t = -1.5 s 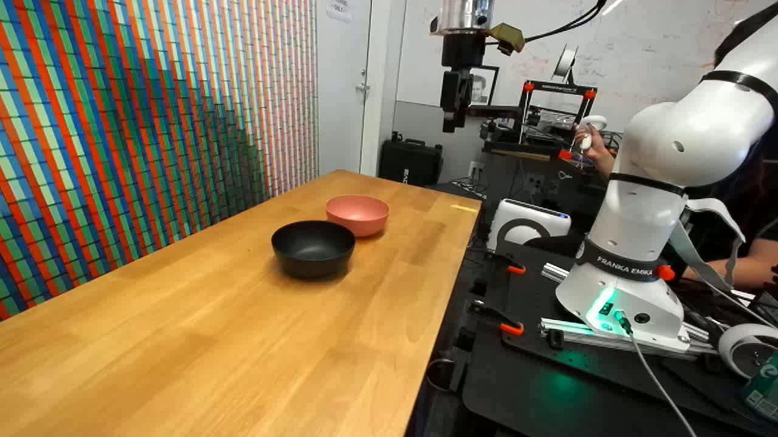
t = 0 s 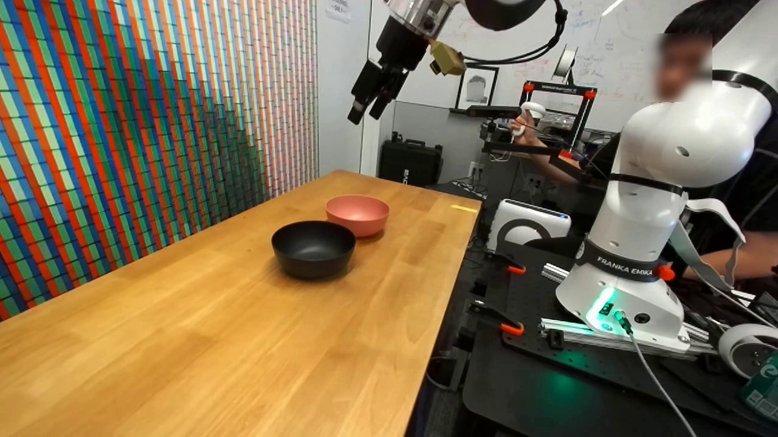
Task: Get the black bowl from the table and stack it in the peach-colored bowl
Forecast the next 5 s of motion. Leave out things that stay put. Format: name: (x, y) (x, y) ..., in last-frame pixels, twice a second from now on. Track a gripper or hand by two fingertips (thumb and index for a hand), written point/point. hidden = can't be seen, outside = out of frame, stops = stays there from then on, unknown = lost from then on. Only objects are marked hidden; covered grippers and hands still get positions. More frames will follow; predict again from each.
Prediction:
black bowl: (314, 249) (314, 249) (314, 249) (310, 249) (300, 248) (290, 247) (281, 230) (292, 192) (325, 161) (363, 146) (371, 158)
human hand: (526, 112)/(513, 123) (503, 121)/(493, 130) (493, 134)/(484, 141) (487, 145)/(479, 151) (494, 135)/(486, 141) (501, 125)/(493, 131) (513, 108)/(503, 115) (535, 98)/(525, 106) (557, 110)/(547, 119) (565, 128)/(554, 136) (547, 141)/(537, 148)
gripper: (372, 117)/(353, 122) (357, 170)/(340, 190) (355, 175)/(338, 198) (361, 223)/(342, 244) (340, 243)/(326, 256) (319, 240)/(314, 244) (303, 214)/(301, 215) (309, 176)/(307, 177) (348, 140)/(347, 141) (384, 136)/(383, 136) (391, 150)/(390, 150)

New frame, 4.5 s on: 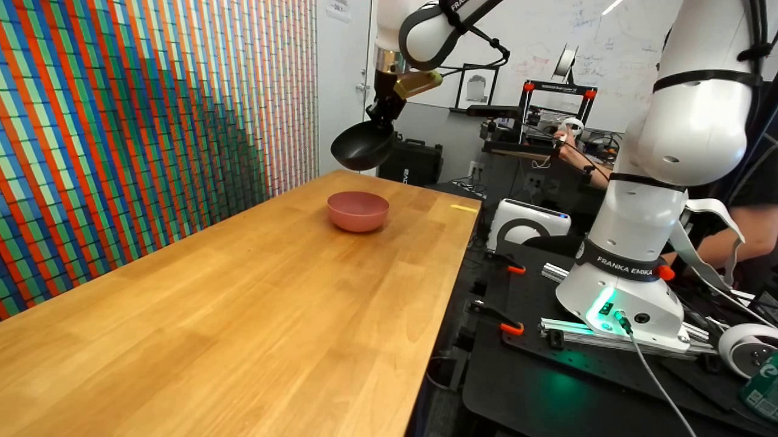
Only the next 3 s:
black bowl: (362, 146) (371, 156) (371, 182) (356, 193) (358, 198) (360, 203) (361, 208)
human hand: (566, 127)/(556, 135) (548, 141)/(538, 148) (531, 139)/(521, 145) (524, 136)/(516, 141) (531, 119)/(522, 125) (538, 101)/(527, 109) (543, 86)/(532, 95)
gripper: (383, 135)/(382, 136) (391, 148)/(390, 148) (391, 176)/(389, 176) (375, 185)/(374, 186) (370, 172)/(359, 175) (358, 159)/(334, 162) (352, 134)/(331, 141)

